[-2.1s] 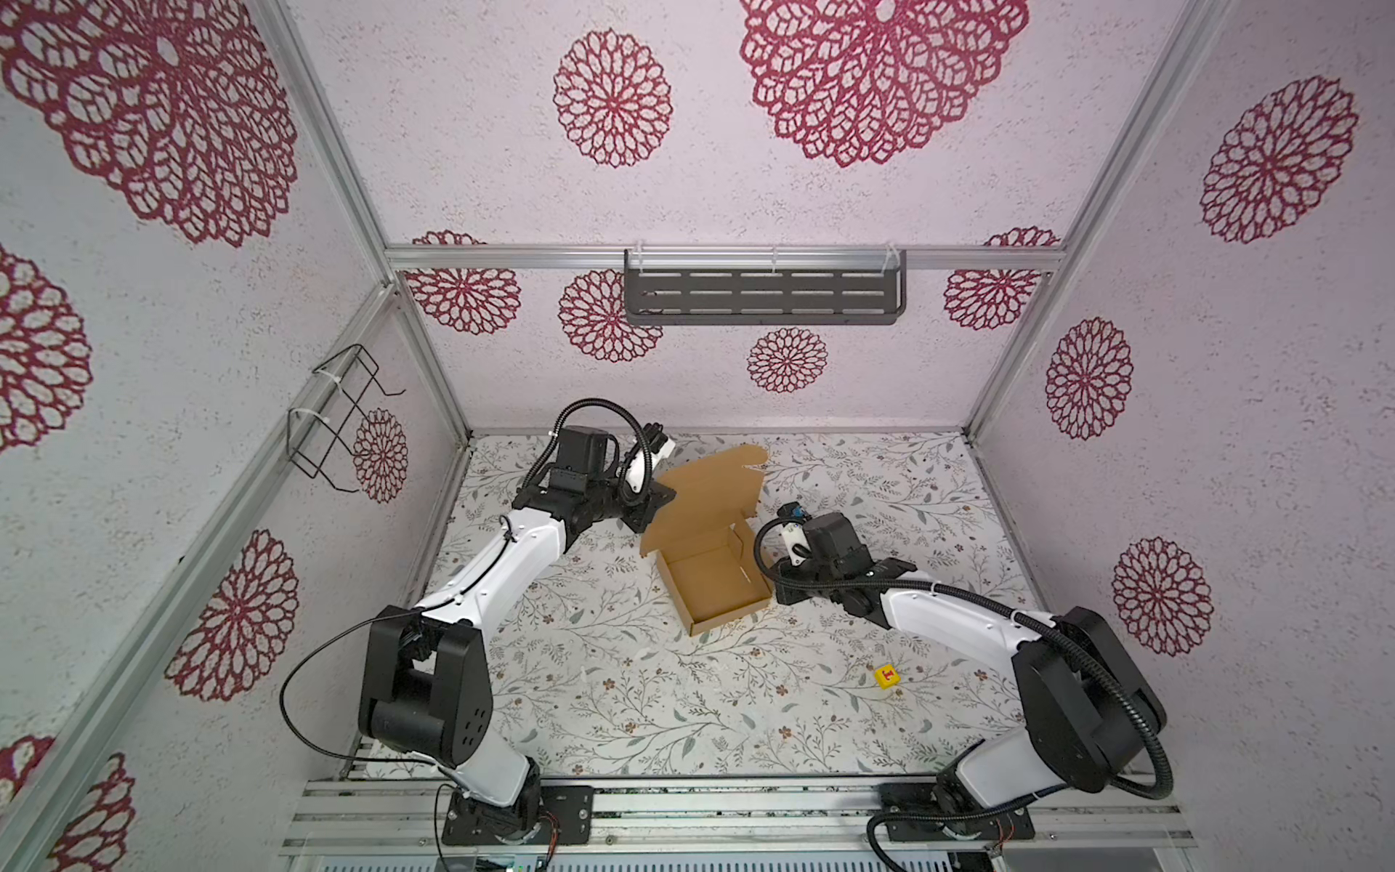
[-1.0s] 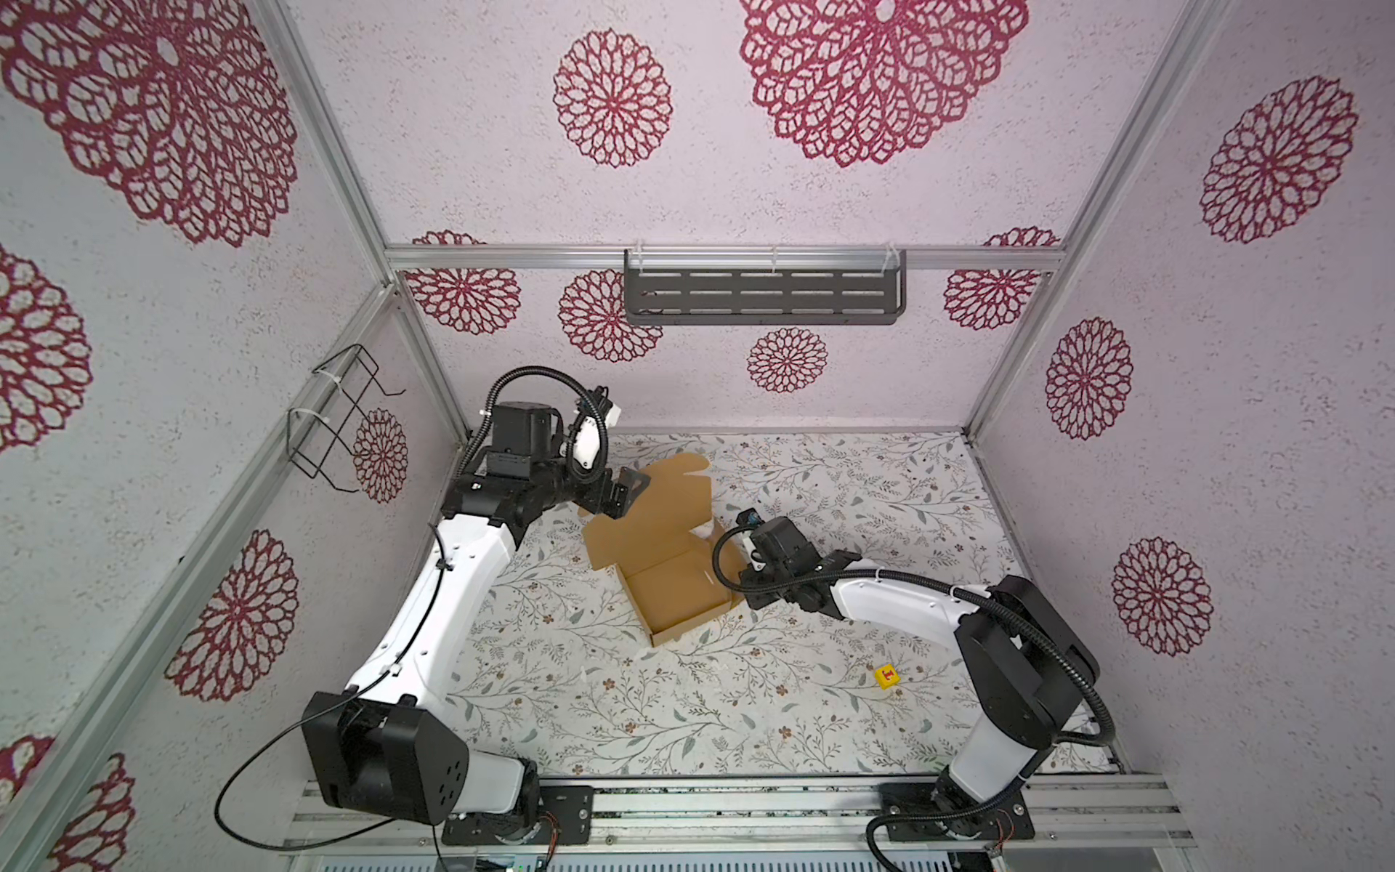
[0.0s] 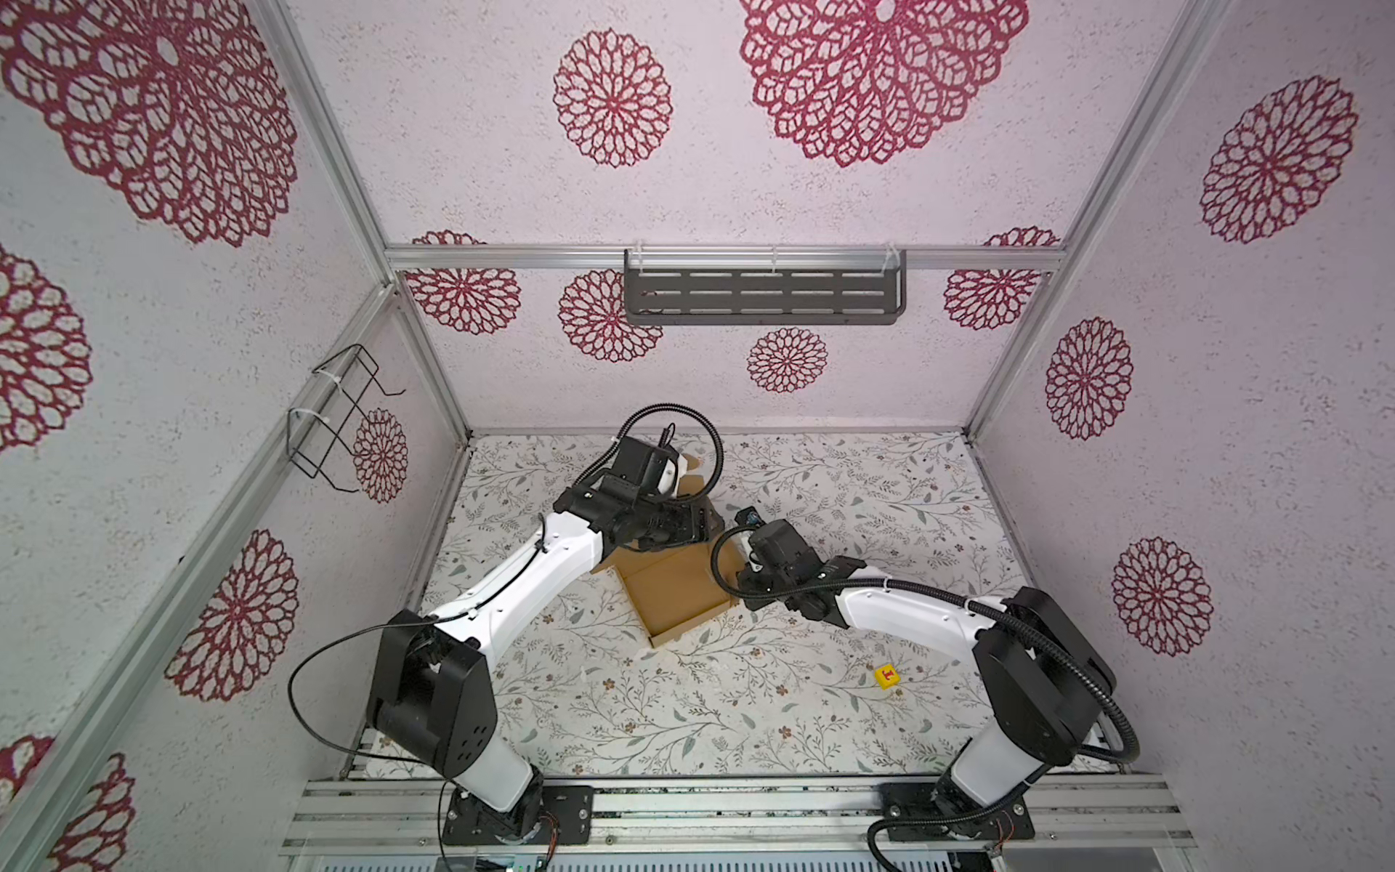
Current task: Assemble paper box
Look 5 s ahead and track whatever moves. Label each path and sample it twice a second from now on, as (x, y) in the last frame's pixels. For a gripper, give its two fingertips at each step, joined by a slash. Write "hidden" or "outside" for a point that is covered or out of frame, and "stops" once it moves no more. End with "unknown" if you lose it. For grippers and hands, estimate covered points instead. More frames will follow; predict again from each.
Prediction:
robot's left gripper: (687, 531)/(720, 523) (684, 539)/(716, 524) (700, 541)/(723, 528) (707, 547)/(723, 539) (700, 549)/(724, 539) (684, 511)/(724, 517) (561, 476)/(605, 493) (579, 524)/(608, 533) (608, 525)/(610, 526) (613, 530)/(614, 532) (618, 521)/(619, 523)
robot's right gripper: (746, 574)/(747, 573) (743, 577)/(744, 577) (737, 580)/(738, 580) (735, 581)/(736, 580) (735, 581)/(736, 581) (759, 589)/(760, 588) (771, 579)/(772, 578) (765, 577)/(766, 577) (751, 580)/(752, 579) (745, 584)/(757, 576) (828, 509)/(847, 510)

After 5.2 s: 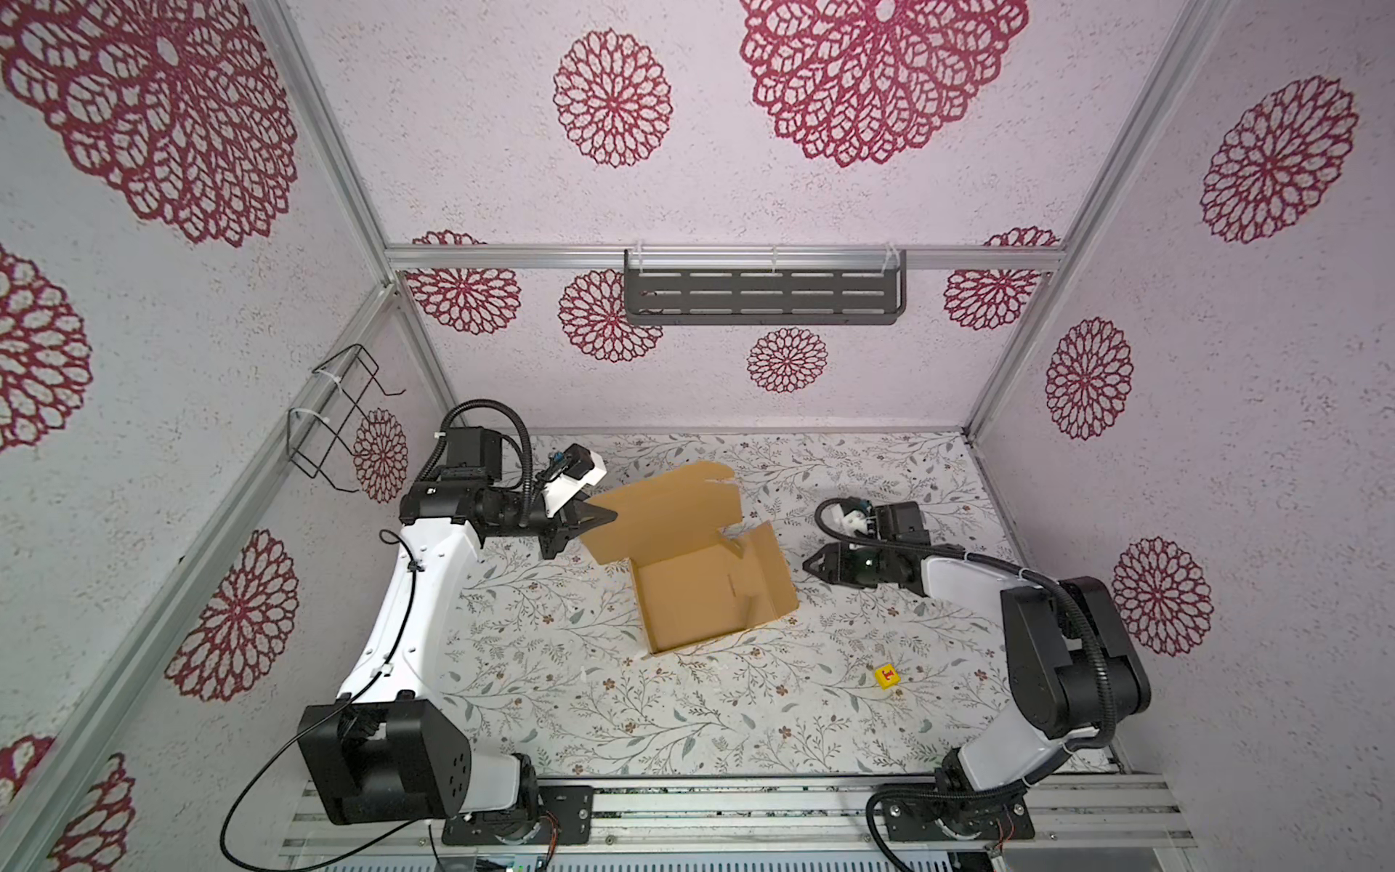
robot's left gripper: (613, 513)/(614, 515) (620, 524)/(621, 526) (620, 523)/(621, 525) (627, 529)/(628, 531) (632, 536)/(633, 537) stops
robot's right gripper: (803, 566)/(817, 569) (765, 569)/(773, 573) (744, 574)/(751, 579) (730, 585)/(737, 590) (720, 590)/(730, 593) (716, 595)/(732, 595) (715, 603)/(730, 601) (720, 611)/(733, 607) (727, 605)/(730, 604) (722, 605)/(735, 600) (717, 598)/(734, 592)

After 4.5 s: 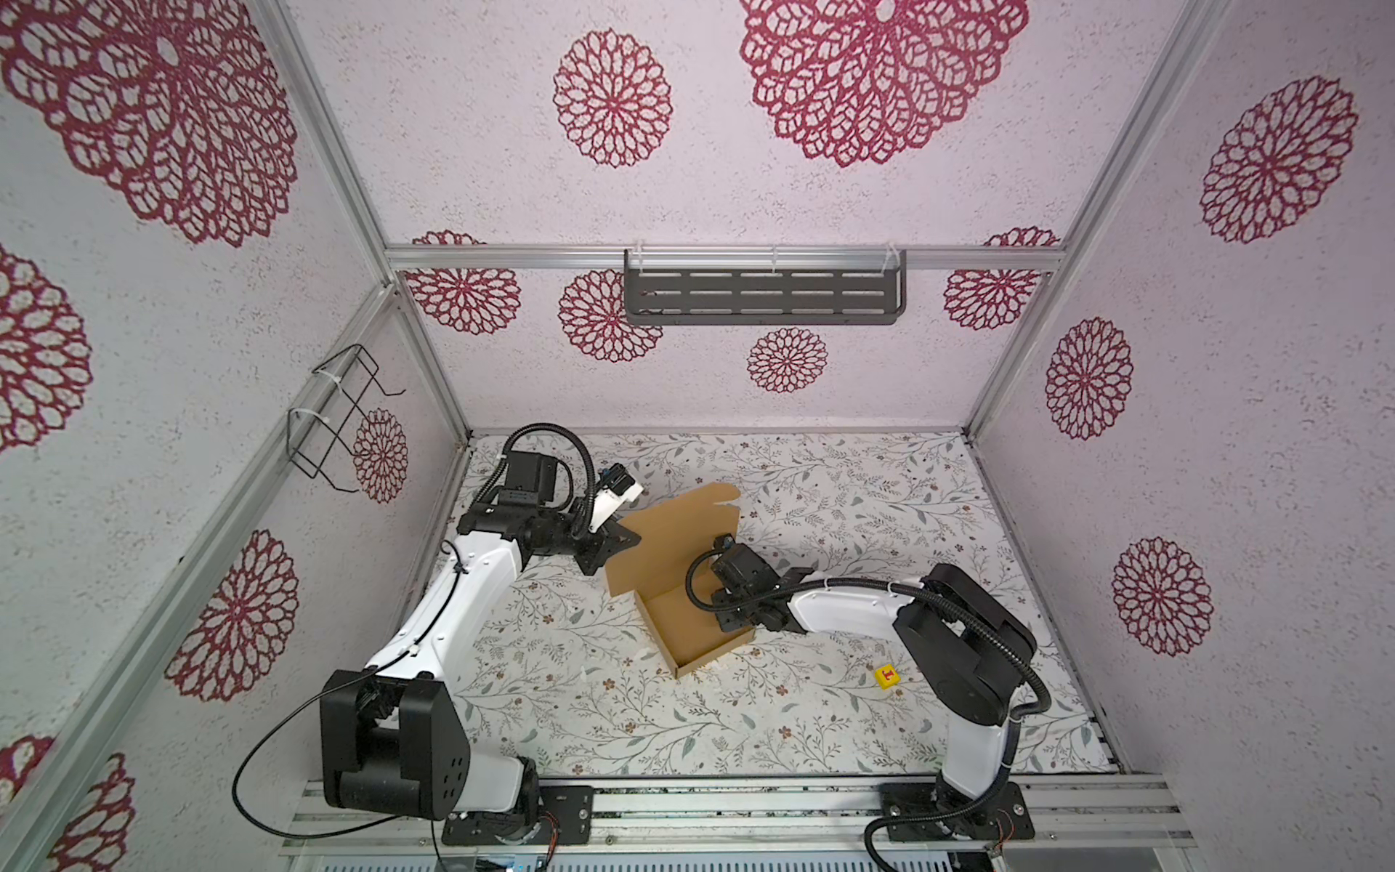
robot's left gripper: (637, 538)/(638, 540) (639, 538)/(640, 540) (638, 538)/(639, 539) (638, 537)/(639, 539) (639, 538)/(640, 539) (639, 538)/(640, 539) (636, 533)/(644, 545) (632, 529)/(644, 548) (628, 530)/(642, 551) (623, 527)/(639, 550) (612, 522)/(632, 548)
robot's right gripper: (722, 605)/(735, 600) (717, 598)/(734, 592) (724, 591)/(726, 590) (724, 601)/(744, 593) (740, 610)/(748, 607) (737, 608)/(739, 607) (730, 600)/(760, 589) (756, 537)/(785, 525) (744, 528)/(766, 512) (728, 521)/(739, 508) (730, 512)/(732, 508)

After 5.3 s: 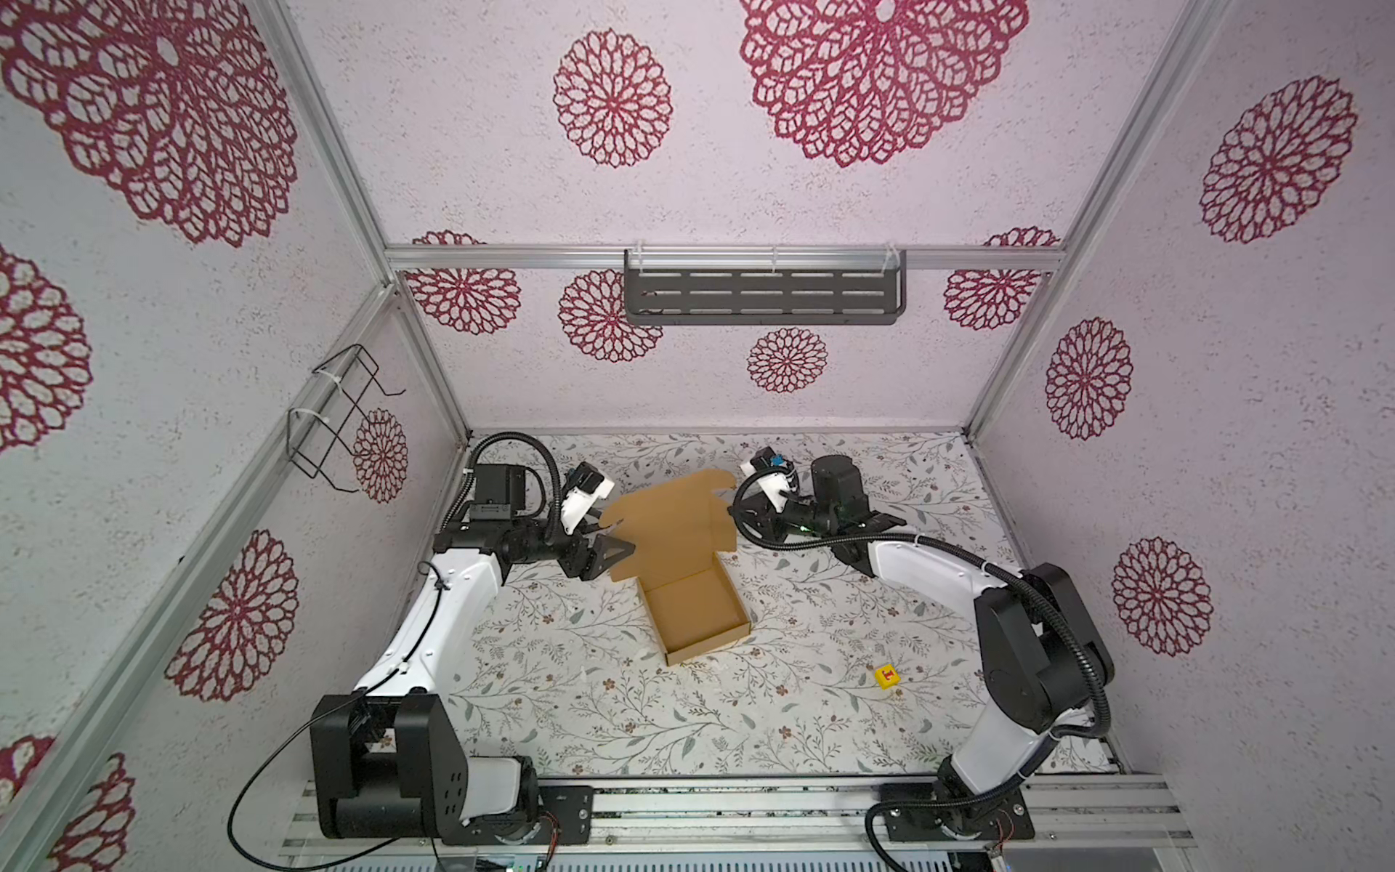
brown cardboard box: (680, 562) (682, 536) (684, 532) (682, 530) (686, 529) (693, 528) (702, 529) (711, 531) (714, 528) (725, 511) (732, 499)
robot's left gripper: (610, 521)/(631, 548) (601, 515)/(626, 537) (591, 464)/(615, 485) (621, 464)/(640, 482) (628, 462)/(642, 475) (638, 479)/(643, 484) (653, 475)/(658, 479) (655, 475)/(663, 481) (665, 478)/(668, 481) stops
robot's right gripper: (731, 509)/(731, 508) (747, 510)/(748, 509) (748, 510)/(749, 509) (746, 509)/(747, 508) (748, 508)/(748, 507) (749, 506)/(750, 505) (761, 507)/(762, 506) (774, 508)/(775, 508) (774, 508)/(775, 508) (779, 521)/(802, 507) (847, 474)/(879, 466)

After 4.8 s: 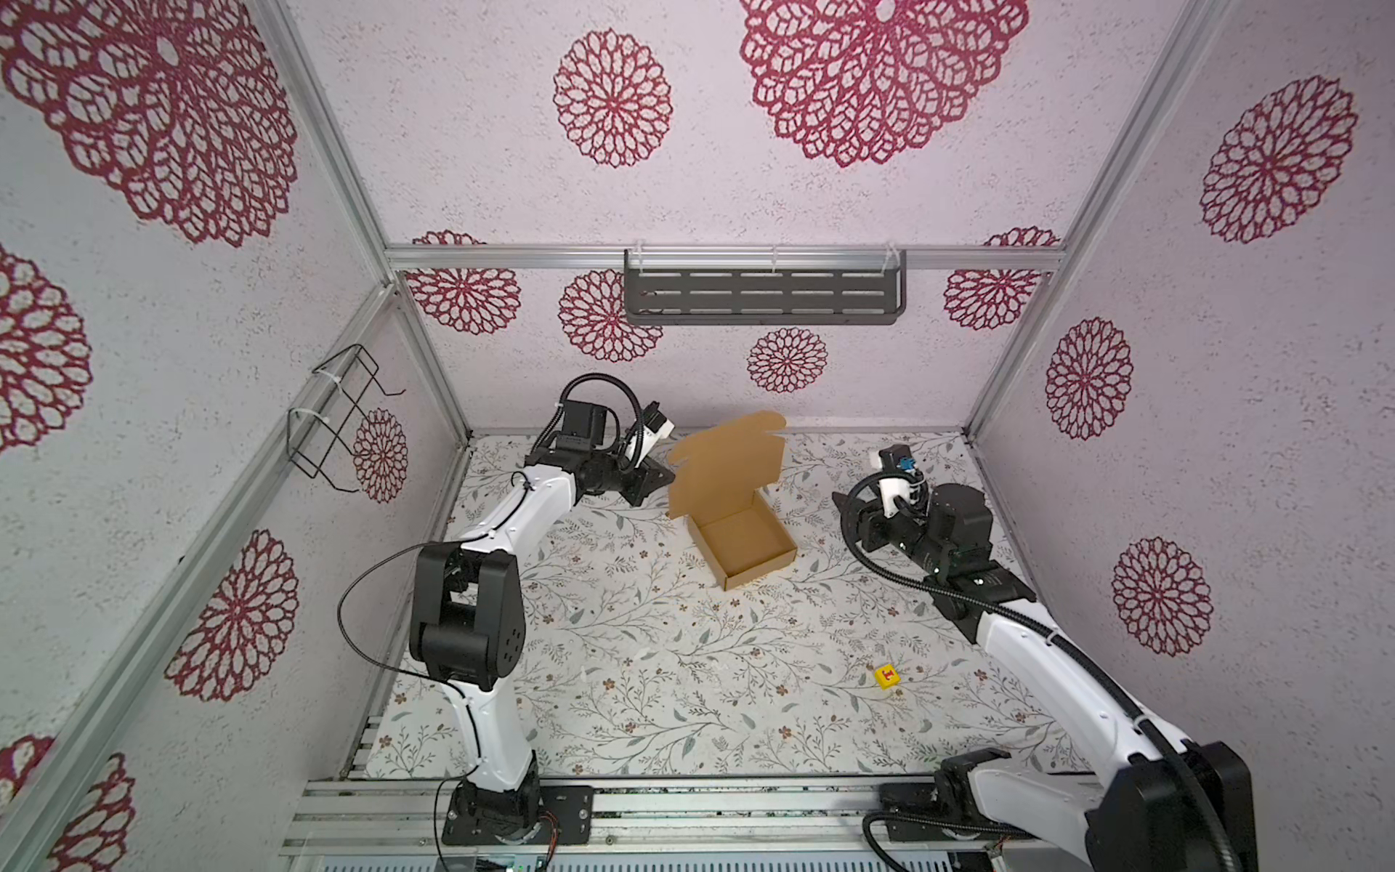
brown cardboard box: (732, 499) (733, 499) (734, 503) (728, 520) (717, 528) (707, 533) (698, 535) (692, 539) (687, 542) (681, 555) (680, 558)
robot's left gripper: (671, 477)/(672, 477) (674, 478)/(675, 478) (674, 478)/(676, 479) (674, 478)/(675, 479) (673, 477)/(674, 478) (674, 478)/(675, 479) (675, 479)/(676, 480) (675, 484)/(676, 485) (668, 492)/(670, 492) (659, 504)/(661, 505) (654, 508)/(656, 509)
robot's right gripper: (835, 495)/(867, 481) (816, 432)/(841, 426) (780, 475)/(794, 470) (772, 482)/(784, 474) (779, 524)/(792, 515) (765, 542)/(777, 531) (755, 549)/(767, 536) (736, 555)/(749, 539) (725, 556)/(737, 541) (713, 564)/(726, 548) (711, 568)/(725, 551)

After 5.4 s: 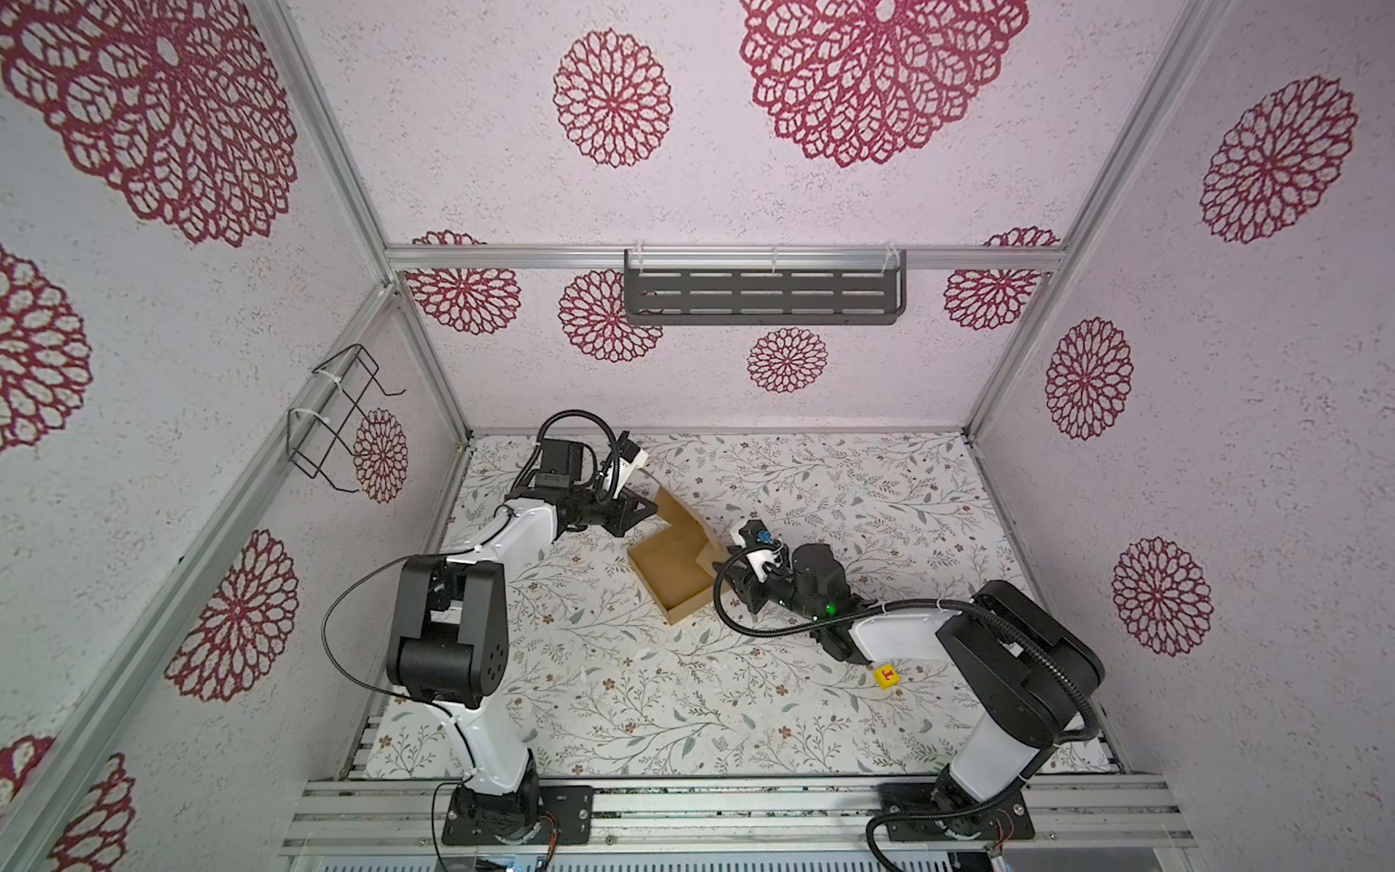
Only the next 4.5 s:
robot's left gripper: (654, 508)/(656, 509) (656, 505)/(658, 507) (657, 503)/(659, 504) (653, 510)/(657, 513) (648, 518)/(653, 521) (636, 522)/(649, 529) (621, 528)/(642, 540) (597, 537)/(623, 560) (631, 485)/(648, 504) (638, 515)/(653, 530)

